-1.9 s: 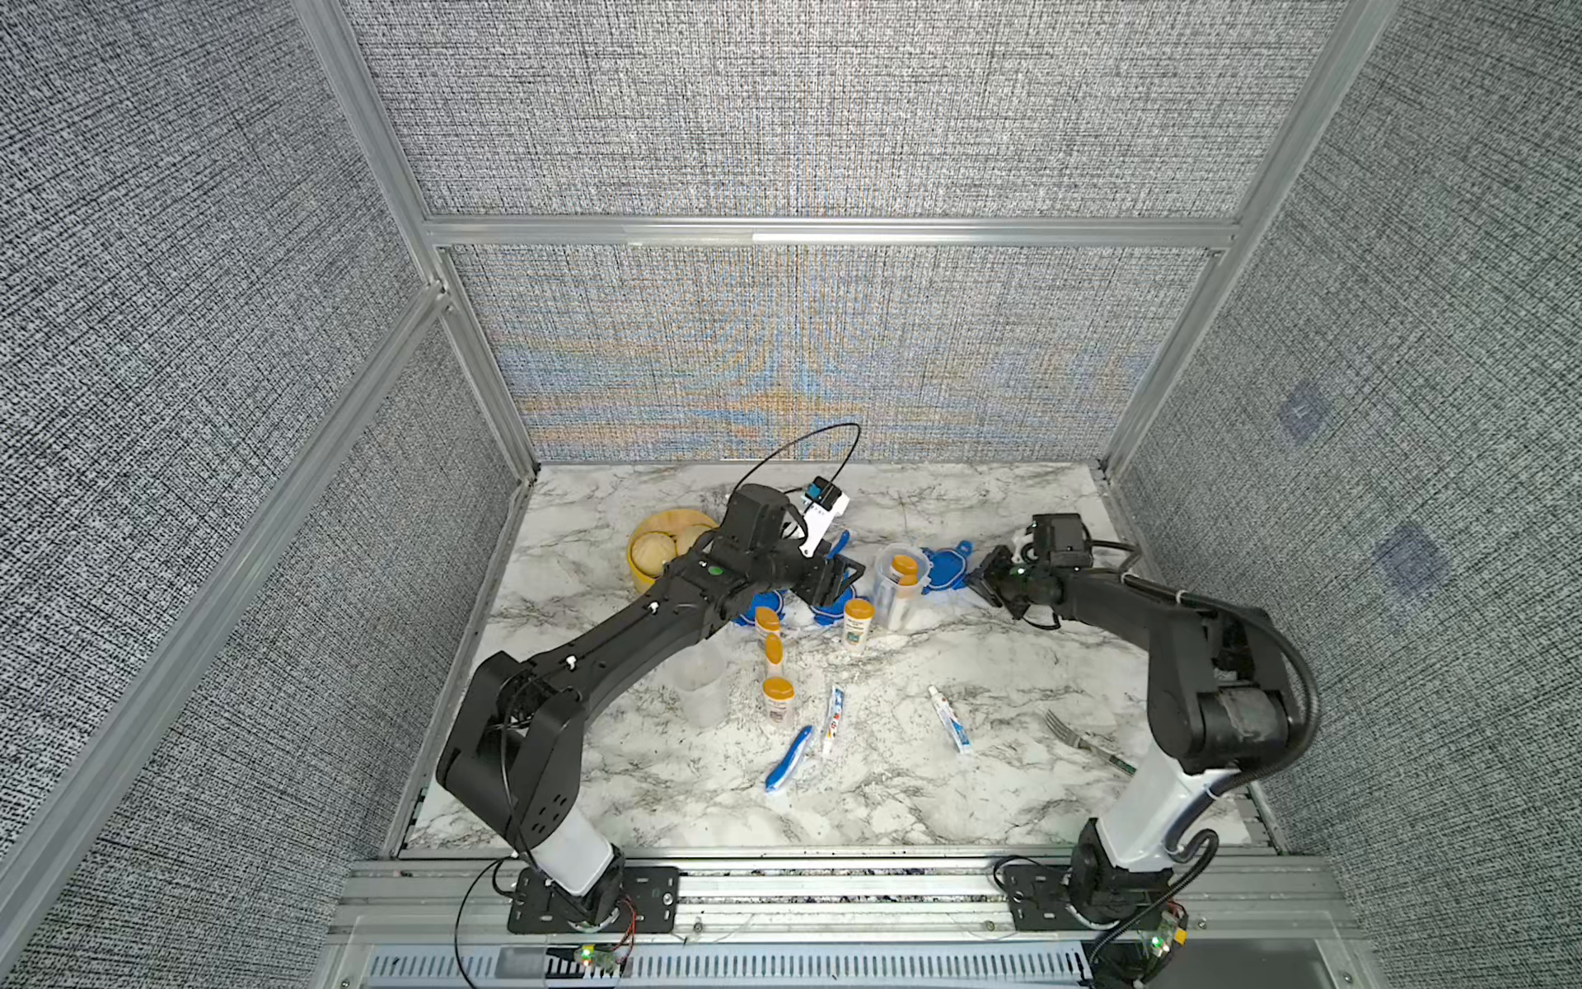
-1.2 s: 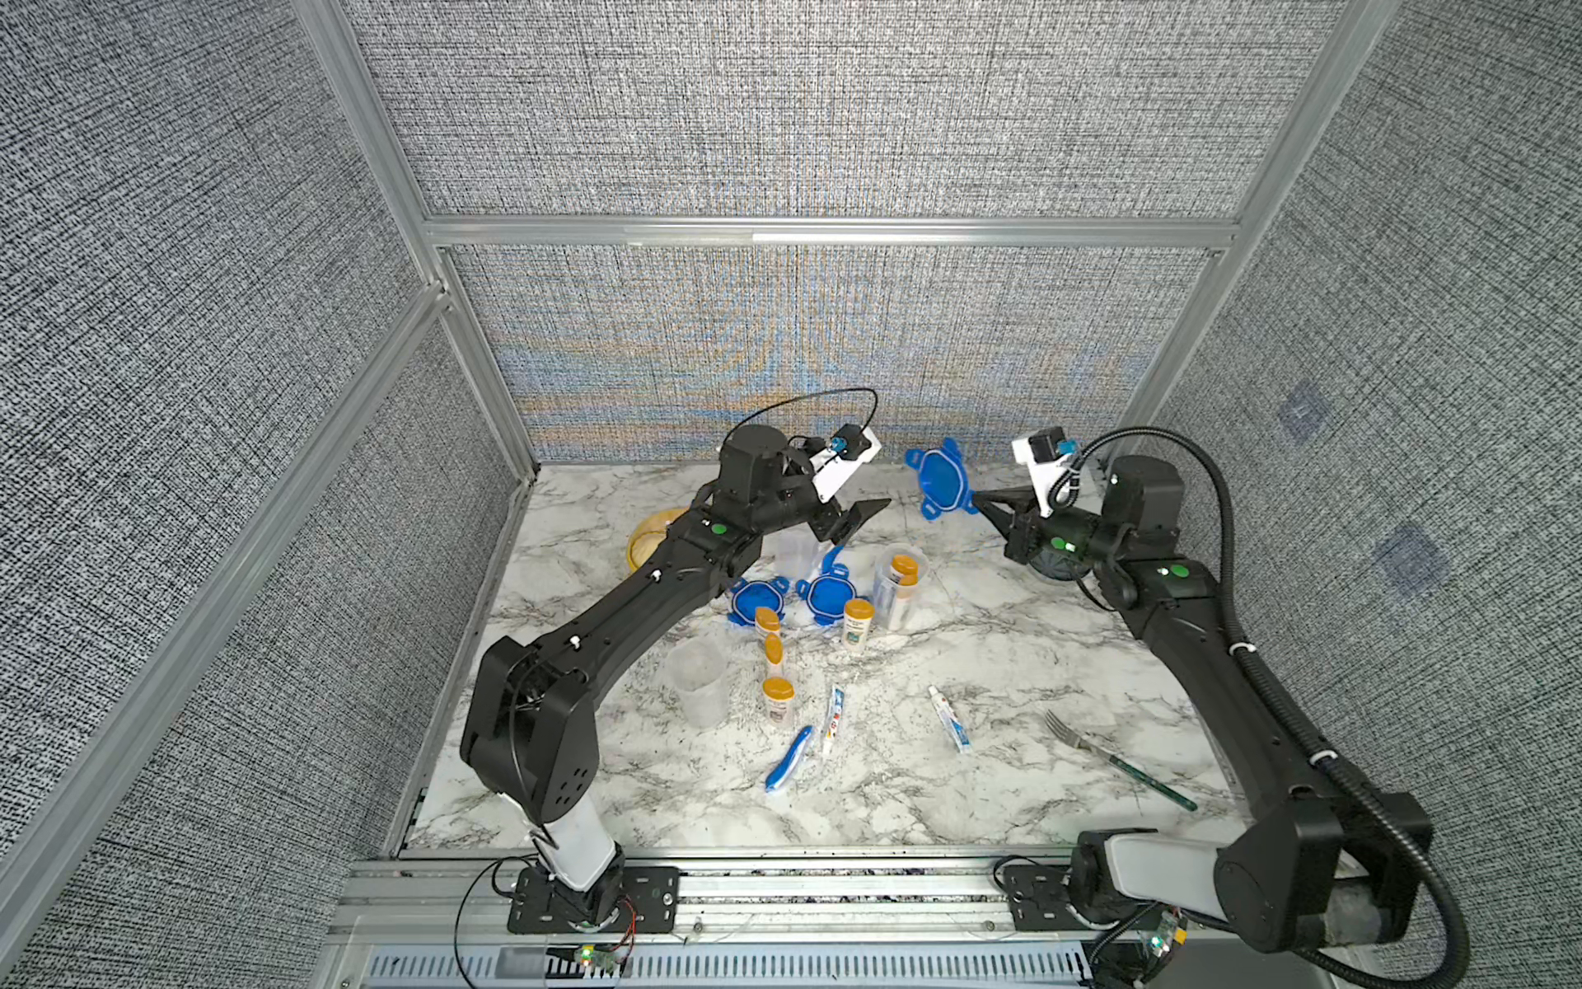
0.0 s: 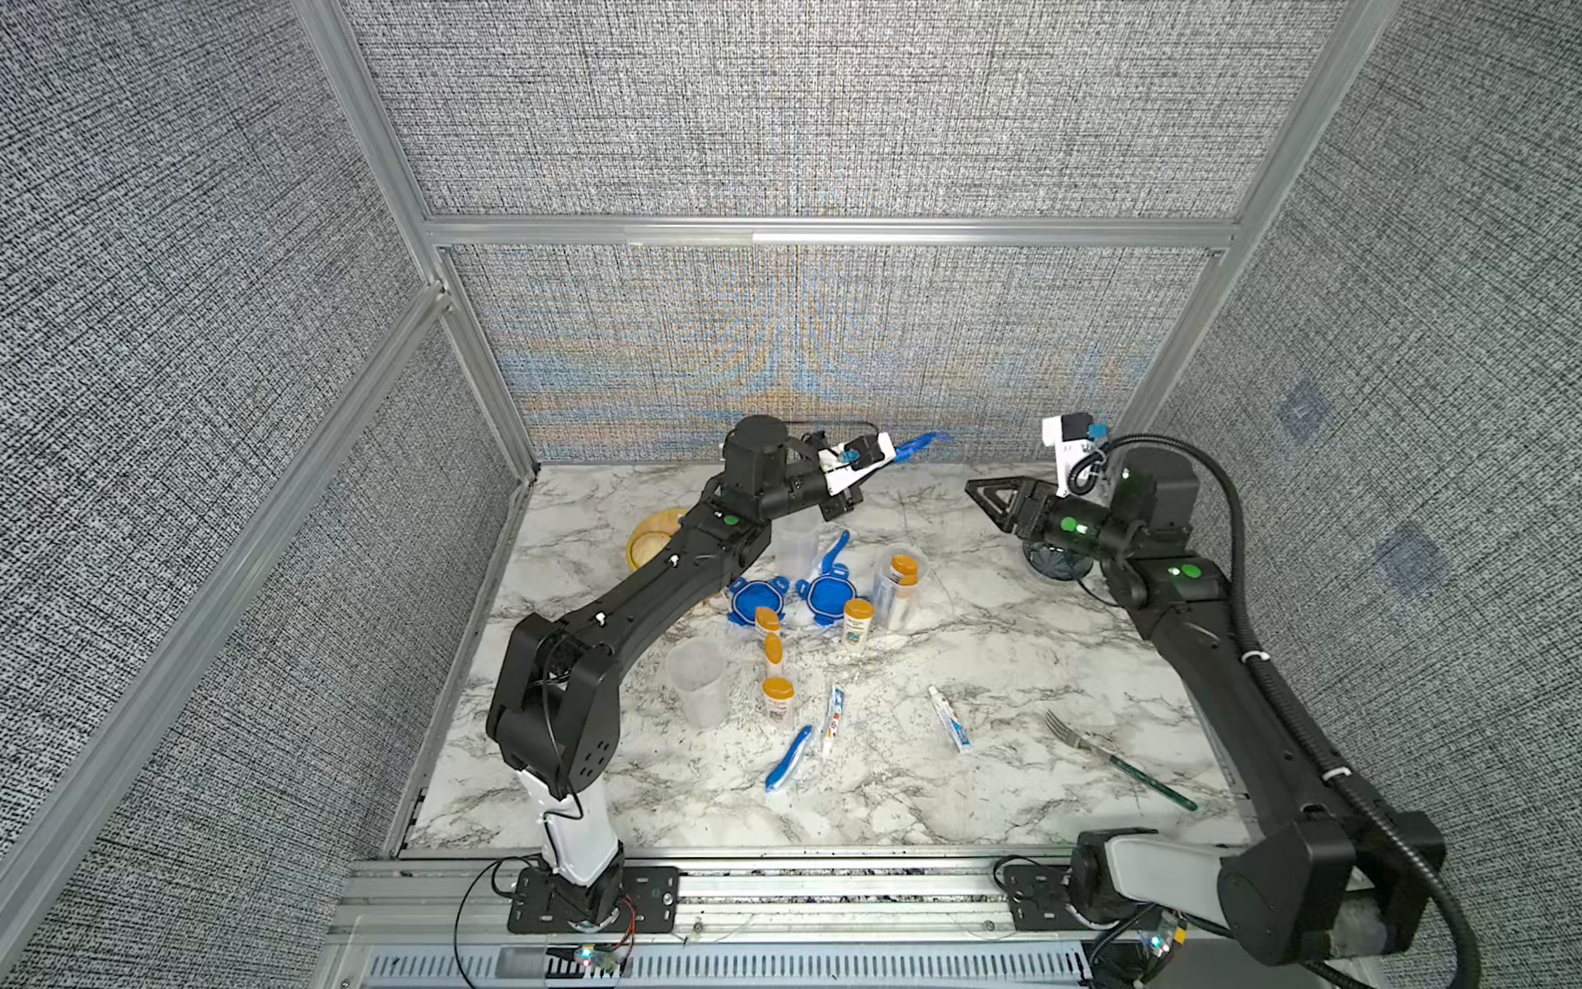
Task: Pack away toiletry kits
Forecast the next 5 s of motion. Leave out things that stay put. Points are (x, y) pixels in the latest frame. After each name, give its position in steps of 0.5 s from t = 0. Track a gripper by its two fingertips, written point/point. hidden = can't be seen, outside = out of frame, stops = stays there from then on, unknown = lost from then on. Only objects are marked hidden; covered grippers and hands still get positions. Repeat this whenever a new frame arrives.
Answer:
blue clip lid: (915, 448) (909, 458) (912, 473) (919, 486) (924, 504) (922, 523) (916, 546) (909, 571) (902, 563) stops
robot's left gripper: (885, 452)/(888, 458) (888, 458)/(889, 463) (891, 473)/(892, 479) (899, 476)/(900, 488) (868, 479)/(883, 526) (834, 468)/(872, 520) (820, 478)/(863, 521) (826, 483)/(870, 524) (838, 473)/(880, 514) (847, 488)/(884, 527) (852, 493)/(888, 529)
robot's right gripper: (968, 484)/(985, 488) (940, 461)/(940, 482) (934, 453)/(931, 470) (936, 478)/(936, 479) (952, 494)/(952, 497) (942, 506)/(943, 508) (937, 551)/(937, 553) (939, 574)/(940, 577) (930, 563)/(930, 566) stops

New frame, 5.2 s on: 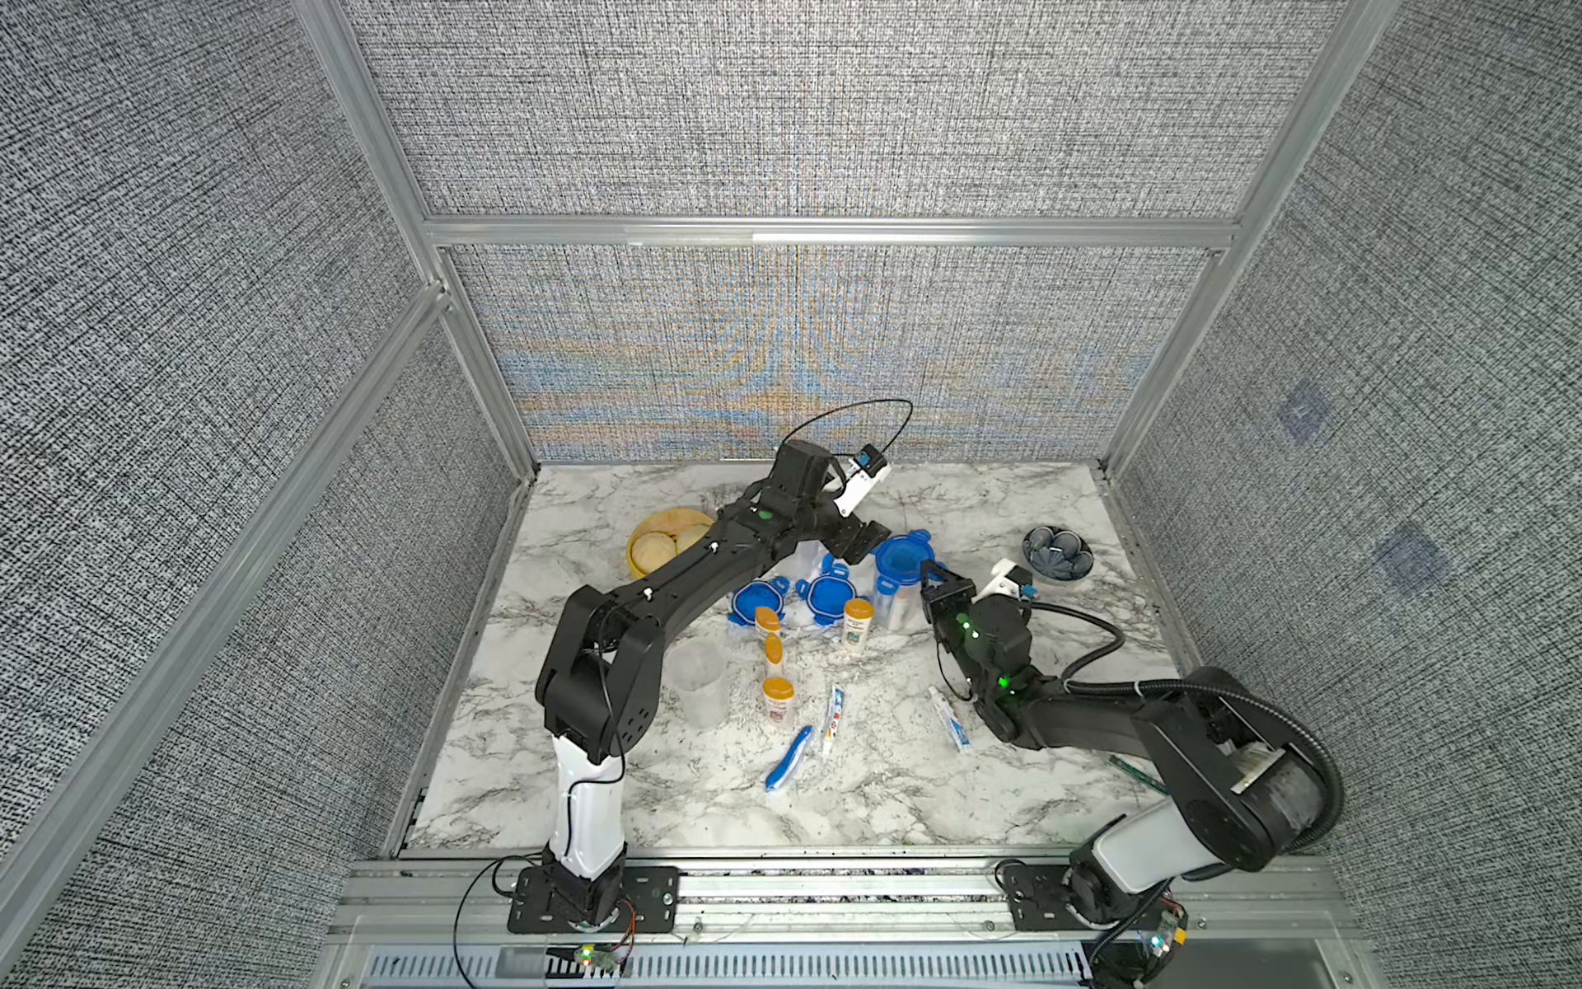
robot's left gripper: (853, 496)/(887, 532) (853, 505)/(885, 540) (854, 508)/(885, 542) (858, 509)/(887, 543) (857, 511)/(886, 545) (855, 513)/(884, 548) (856, 511)/(884, 545) (857, 512)/(884, 546) (866, 499)/(895, 535) (850, 506)/(881, 540) (821, 526)/(855, 556)
robot's right gripper: (925, 563)/(926, 566) (925, 562)/(926, 564) (927, 563)/(927, 565) (928, 563)/(929, 566) (925, 561)/(925, 564) (923, 563)/(923, 566) (926, 557)/(927, 570) (961, 571)/(970, 590) (986, 556)/(1023, 576) (922, 565)/(963, 535) (899, 568)/(932, 530)

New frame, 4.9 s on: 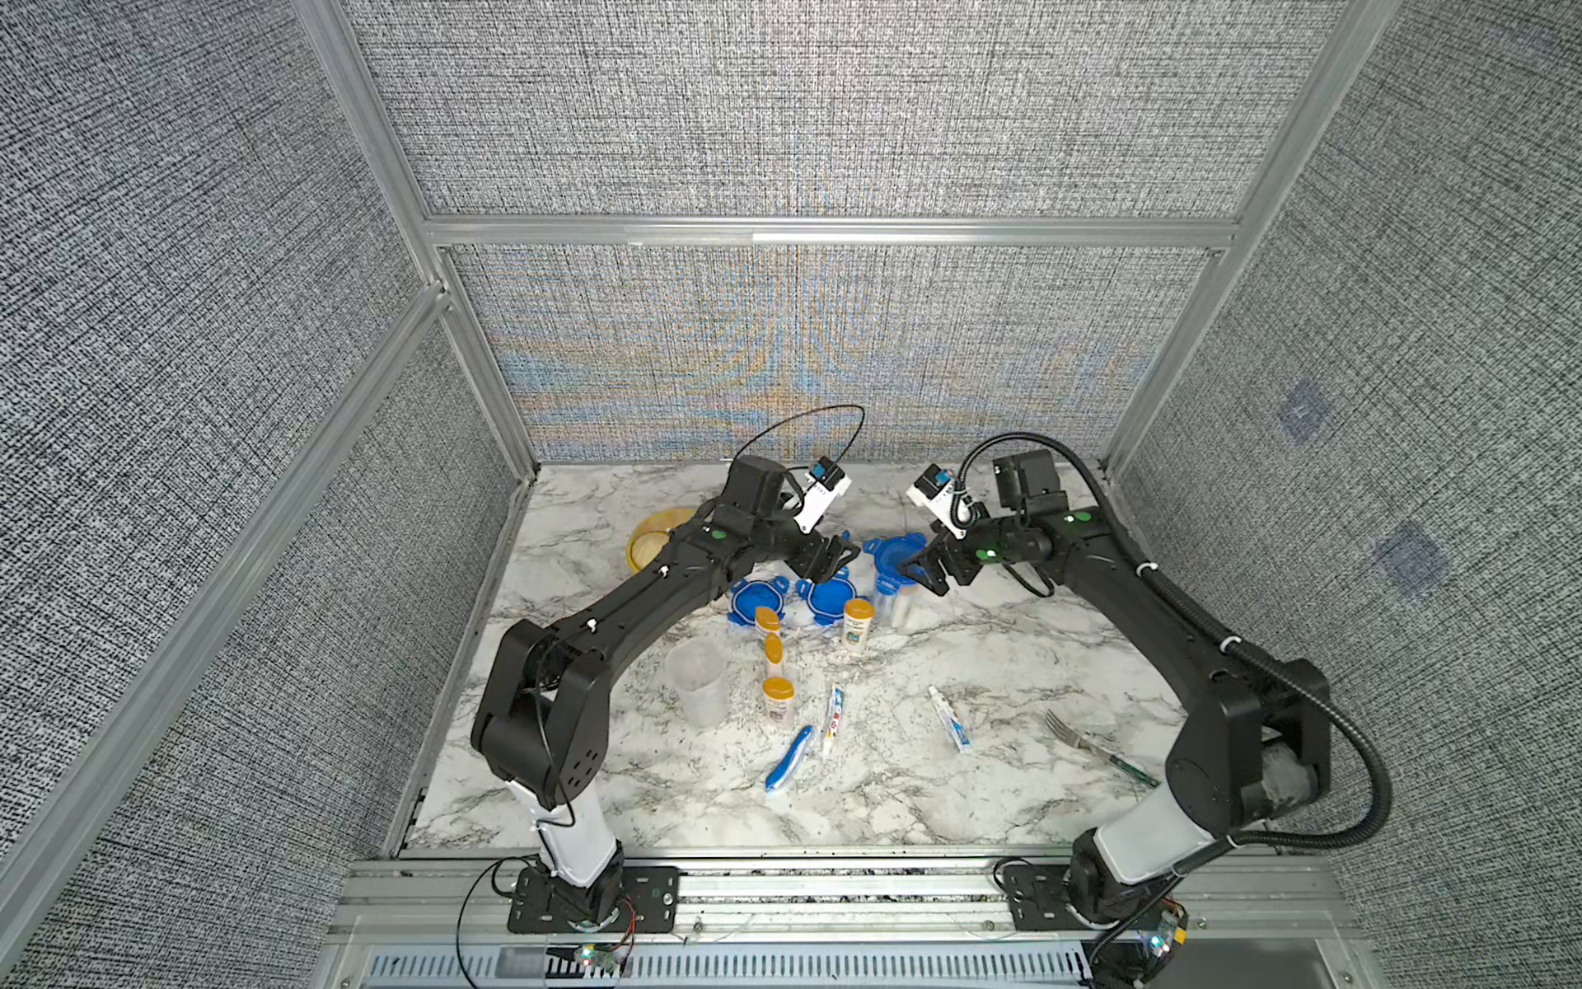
robot's left gripper: (822, 521)/(856, 551) (820, 527)/(853, 557) (821, 524)/(854, 555) (821, 525)/(853, 555) (852, 506)/(893, 548) (895, 526)/(937, 570) (889, 532)/(933, 575) (886, 539)/(931, 579) (885, 542)/(926, 577) (892, 526)/(938, 567) (832, 520)/(884, 558)
robot's right gripper: (900, 568)/(933, 529) (892, 576)/(921, 537) (886, 583)/(914, 542) (889, 582)/(912, 547) (944, 541)/(992, 520) (990, 559)/(1038, 571) (996, 563)/(1042, 577) (997, 563)/(1042, 578) (999, 563)/(1043, 578) (1001, 562)/(1045, 576) (951, 577)/(995, 573)

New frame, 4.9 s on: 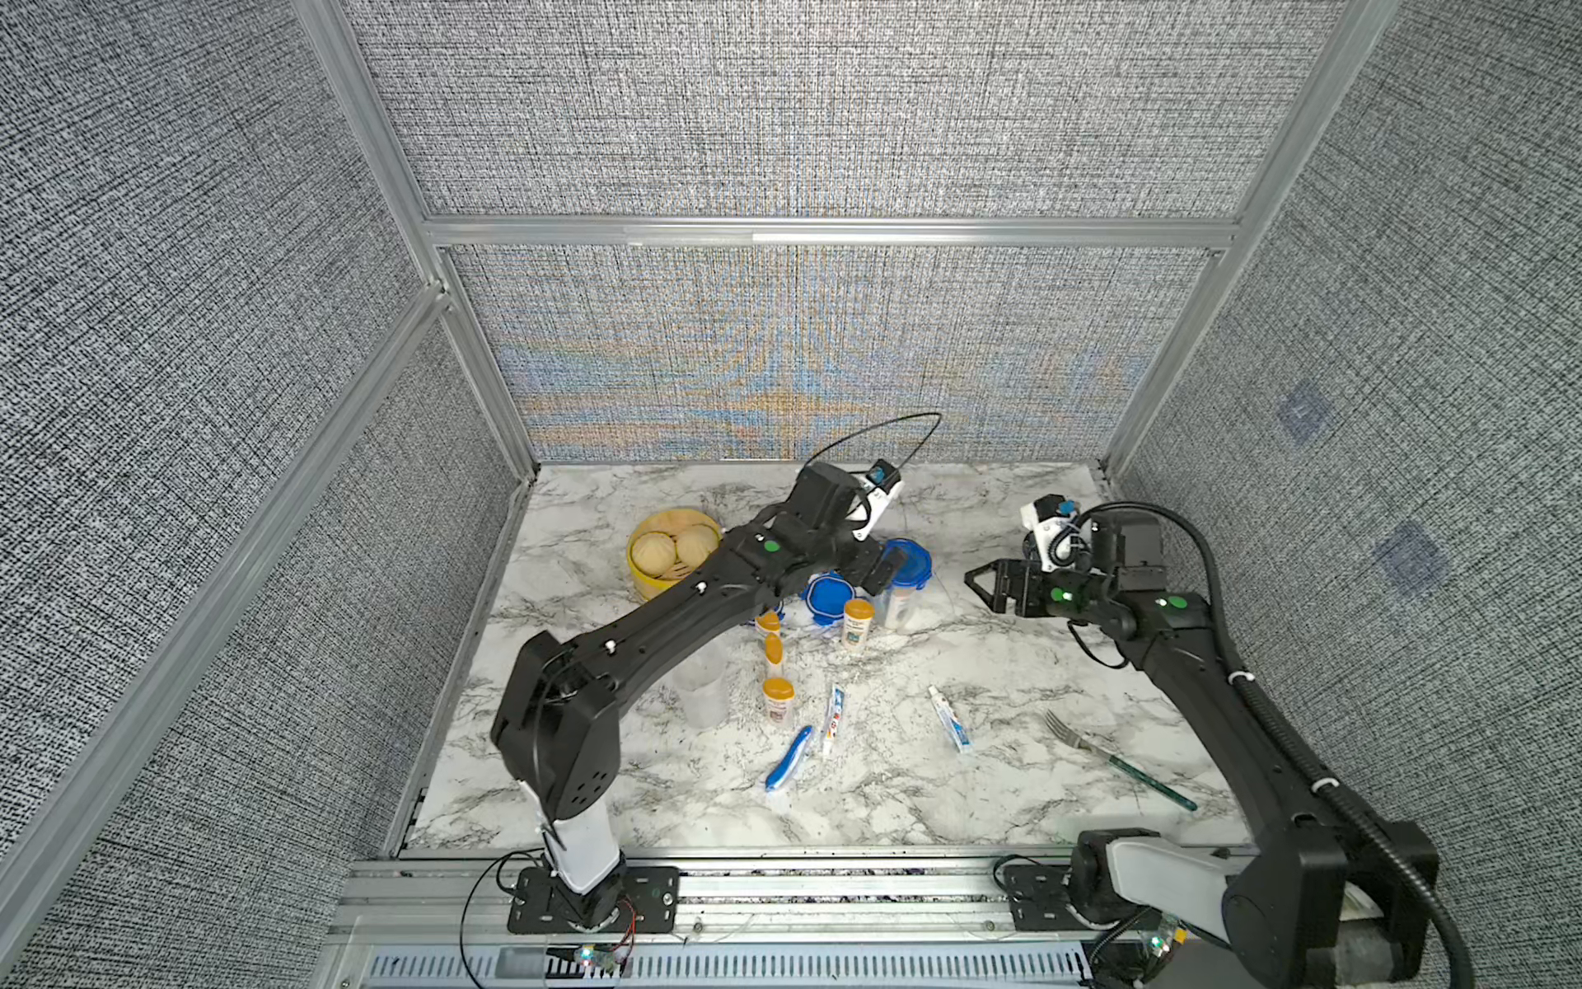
blue clip lid: (905, 564) (899, 561) (896, 559) (920, 560) (967, 561) (980, 562) stops
clear container with toiletries: (897, 588) (896, 588) (892, 588) (913, 588) (957, 588) (970, 588) stops
small bottle with orange cap: (858, 621) (858, 621) (858, 621) (858, 621) (858, 621) (858, 621) (858, 621) (858, 621) (858, 586) (821, 505) (804, 513)
robot's left gripper: (850, 515)/(901, 556) (761, 559)/(817, 588) (758, 566)/(813, 594) (762, 561)/(816, 589) (767, 555)/(820, 583) (755, 553)/(811, 578) (689, 591)/(747, 598) (693, 586)/(750, 594) (701, 578)/(757, 588) stops
robot's right gripper: (966, 577)/(1008, 578) (890, 576)/(937, 552) (881, 578)/(925, 552) (892, 569)/(933, 549) (954, 567)/(1003, 559) (938, 556)/(986, 535) (859, 606)/(874, 582) (851, 621)/(859, 603) (859, 582)/(864, 573) (826, 492)/(833, 484) (803, 503)/(810, 496)

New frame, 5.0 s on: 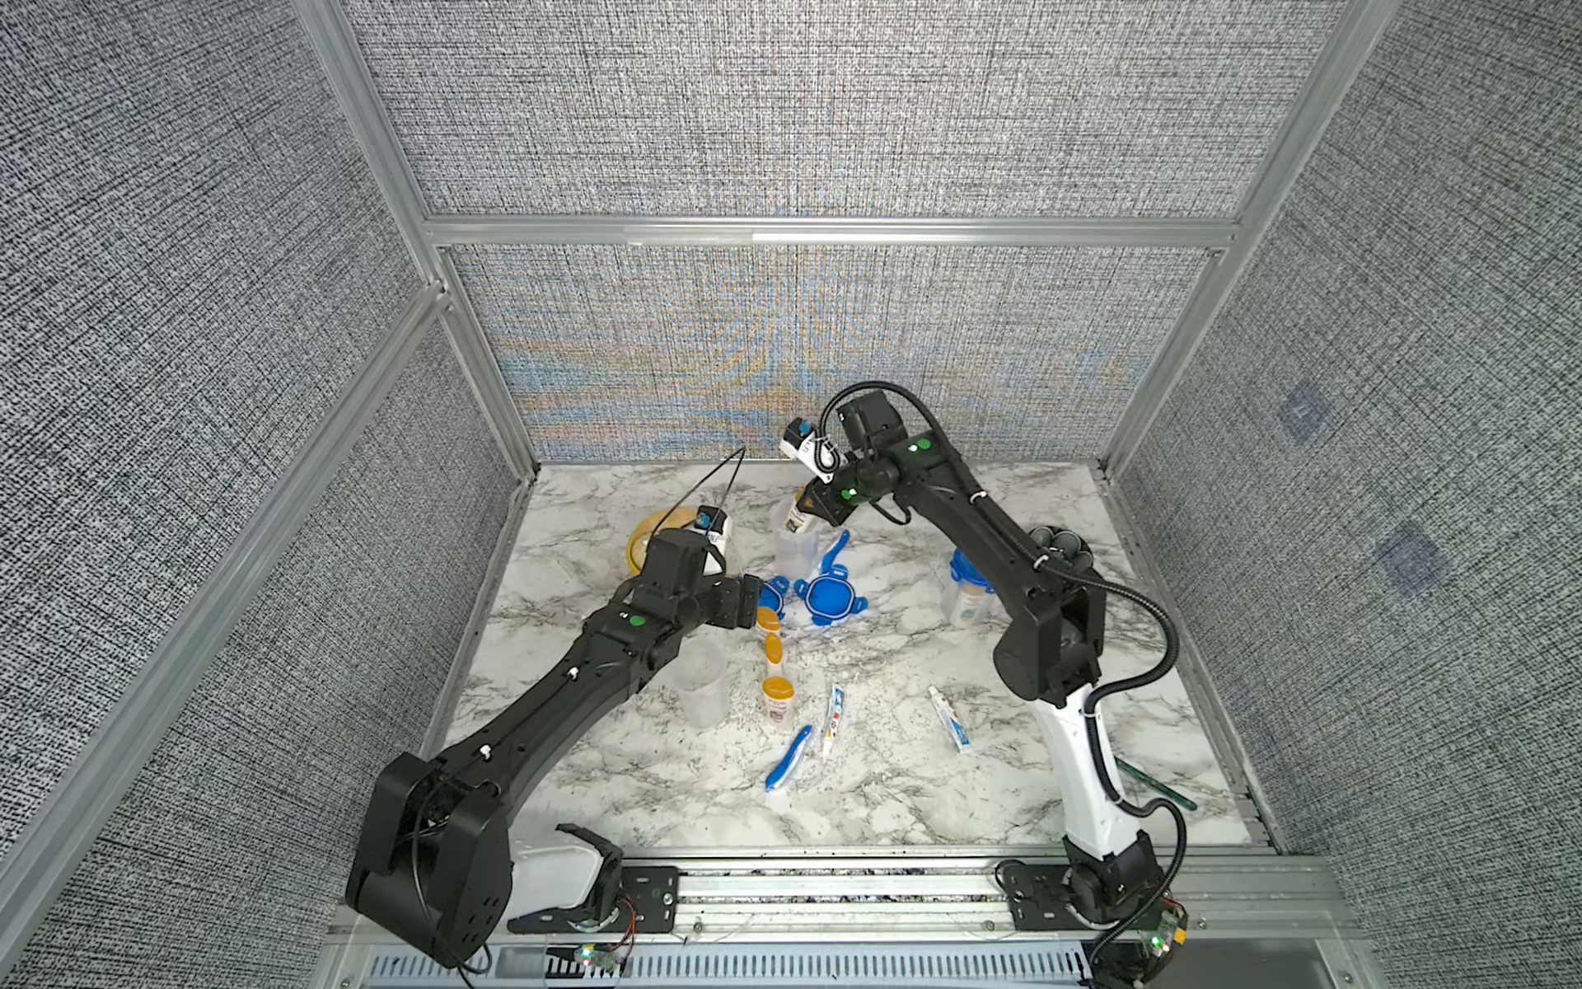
small bottle with orange cap: (774, 660) (774, 660) (774, 660) (774, 660) (774, 660) (774, 660) (774, 660) (775, 660) (789, 650) (839, 589) (832, 512)
robot's left gripper: (707, 574)/(760, 585) (707, 578)/(760, 589) (705, 574)/(759, 584) (696, 588)/(751, 599) (695, 590)/(749, 603) (676, 598)/(731, 608) (678, 601)/(730, 611) (677, 600)/(730, 610) (679, 599)/(731, 609) (704, 567)/(750, 575) (727, 540)/(769, 549)
robot's right gripper: (802, 505)/(808, 498) (796, 520)/(807, 509) (807, 517)/(827, 496) (818, 620)/(840, 608) (791, 640)/(817, 633) (766, 652)/(792, 648) (759, 653)/(787, 648) (764, 650)/(783, 646) (788, 643)/(802, 640) (845, 566)/(859, 563) (830, 480)/(843, 476)

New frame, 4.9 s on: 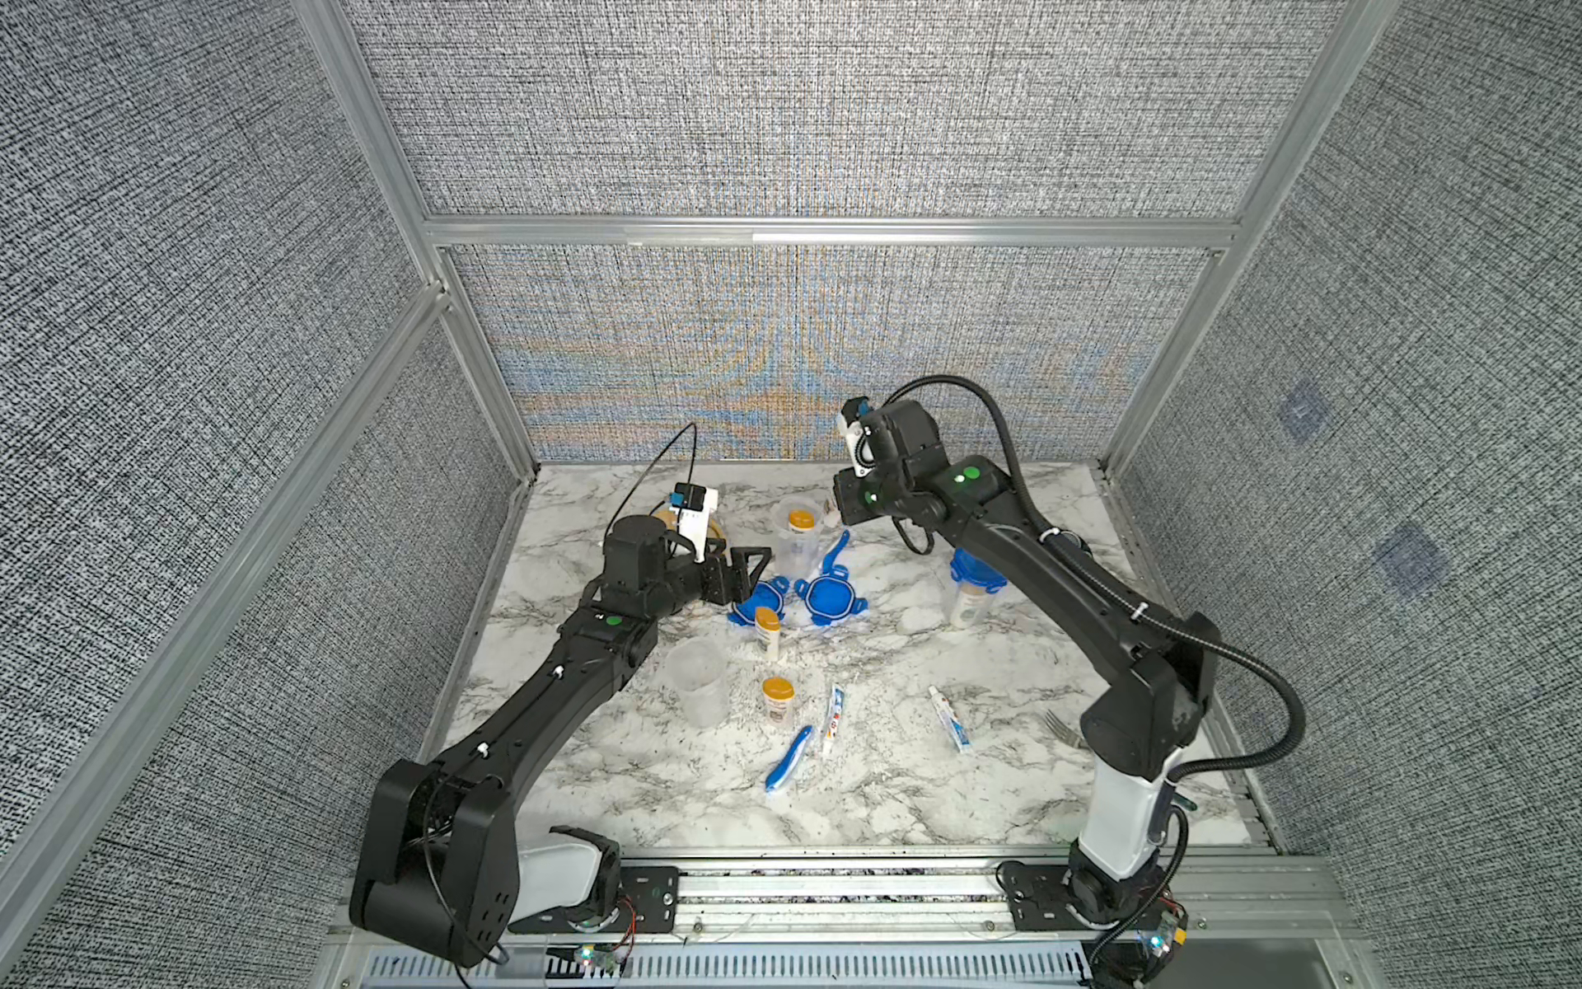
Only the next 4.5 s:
small bottle with orange cap: (835, 512) (820, 512) (806, 515) (798, 528) (798, 542) stops
robot's right gripper: (837, 490)/(850, 486) (814, 478)/(826, 474) (802, 494)/(813, 489) (789, 517)/(799, 511) (790, 530)/(806, 519) (796, 504)/(818, 490) (850, 579)/(872, 569) (848, 668)/(870, 669) (831, 703)/(854, 710) (832, 710)/(836, 711)

